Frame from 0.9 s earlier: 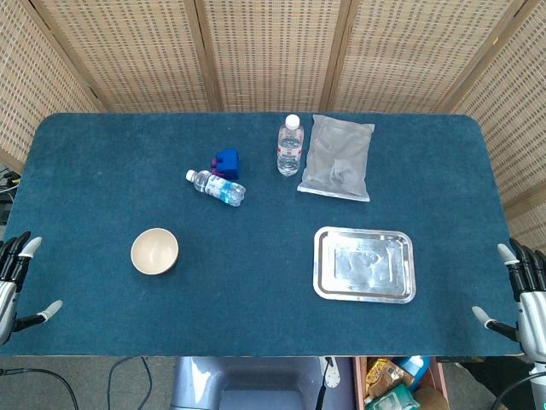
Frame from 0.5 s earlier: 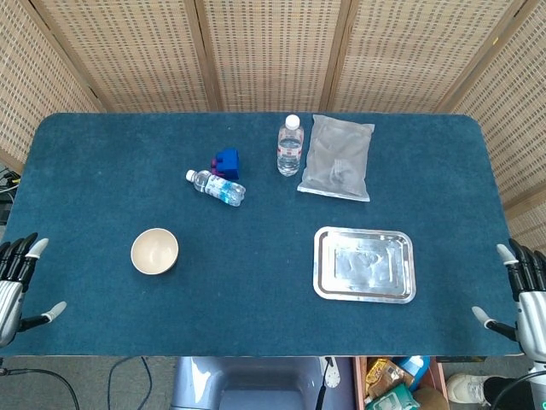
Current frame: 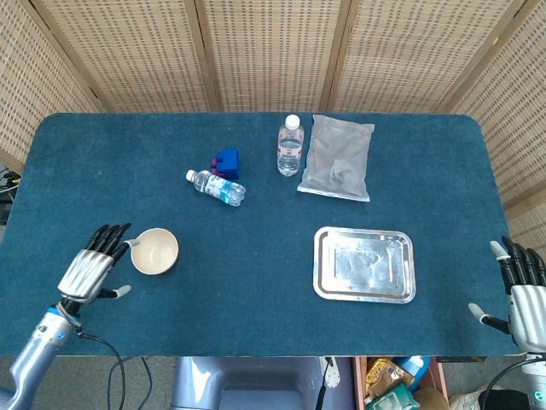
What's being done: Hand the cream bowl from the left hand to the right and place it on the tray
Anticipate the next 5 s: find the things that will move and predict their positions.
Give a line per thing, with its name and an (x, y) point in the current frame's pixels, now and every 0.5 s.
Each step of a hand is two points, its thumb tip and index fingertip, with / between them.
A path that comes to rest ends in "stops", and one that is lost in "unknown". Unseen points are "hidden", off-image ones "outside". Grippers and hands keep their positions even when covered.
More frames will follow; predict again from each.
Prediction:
cream bowl: (154, 251) (155, 250) (156, 244) (224, 257) (271, 268) (272, 269) (272, 269) (272, 269) (272, 269) (267, 268) (302, 249)
left robot hand: (129, 288)/(138, 242) (150, 283)/(156, 260) (151, 269)/(148, 259) (209, 279)/(210, 270) (253, 289)/(258, 279) (220, 272)/(246, 227) (108, 261)/(101, 200) (72, 263)/(53, 200) (71, 263)/(50, 200) (71, 262)/(51, 200) (74, 264)/(55, 201)
right robot hand: (470, 305)/(492, 243) (472, 303)/(494, 241) (471, 303)/(493, 241) (470, 302)/(491, 241) (473, 299)/(497, 237) (464, 302)/(481, 240) (400, 304)/(390, 258) (327, 311)/(296, 280) (295, 299)/(272, 280) (285, 289)/(272, 277) (322, 270)/(314, 261)

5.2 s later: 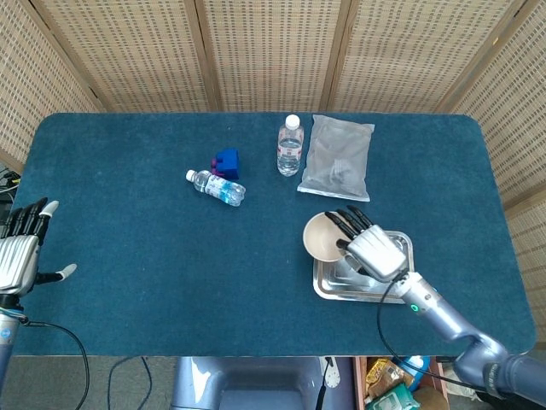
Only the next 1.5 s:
cream bowl: (328, 237) (363, 252) (377, 257) (385, 260)
left robot hand: (75, 266)/(57, 202) (79, 268)/(63, 206) (76, 272)/(59, 209) (71, 275)/(51, 213)
right robot hand: (347, 260)/(340, 251) (384, 275)/(376, 264) (397, 282)/(389, 254) (409, 292)/(398, 238)

